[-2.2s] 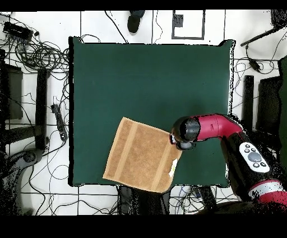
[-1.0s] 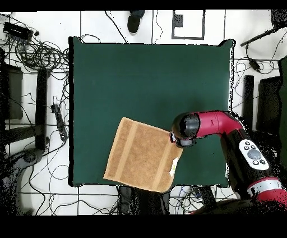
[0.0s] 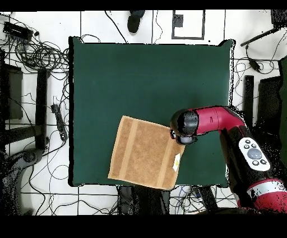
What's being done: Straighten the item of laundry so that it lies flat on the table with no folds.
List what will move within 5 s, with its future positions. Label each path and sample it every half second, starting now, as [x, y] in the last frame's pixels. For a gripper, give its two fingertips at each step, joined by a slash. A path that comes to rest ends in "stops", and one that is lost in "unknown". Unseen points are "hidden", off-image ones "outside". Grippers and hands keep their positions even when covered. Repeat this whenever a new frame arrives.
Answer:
tan towel: [147, 153] [147, 153] [148, 152] [148, 152] [149, 151] [150, 150] [154, 147] [157, 145] stops
gripper: [181, 136]/[181, 136] [181, 136]/[181, 136] [181, 135]/[182, 135] [182, 135]/[183, 135] [182, 134]/[183, 134] [183, 133]/[183, 133] [188, 130]/[189, 130] [192, 133]/[193, 133] [185, 131]/[186, 131] [184, 130]/[184, 130] [182, 129]/[190, 129]

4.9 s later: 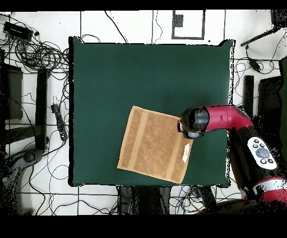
gripper: [182, 129]/[190, 129] [182, 129]/[190, 128] [182, 130]/[190, 128] [191, 131]/[200, 129] [203, 129]/[213, 127] [182, 146]/[191, 144] [153, 164]/[162, 163] [141, 178]/[149, 177] [136, 193]/[145, 193] [134, 201]/[142, 201] [127, 202]/[135, 201]

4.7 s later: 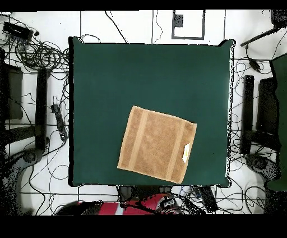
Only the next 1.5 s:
gripper: [133, 203]/[141, 202] [125, 202]/[133, 201] [125, 197]/[132, 197] [125, 194]/[133, 194]

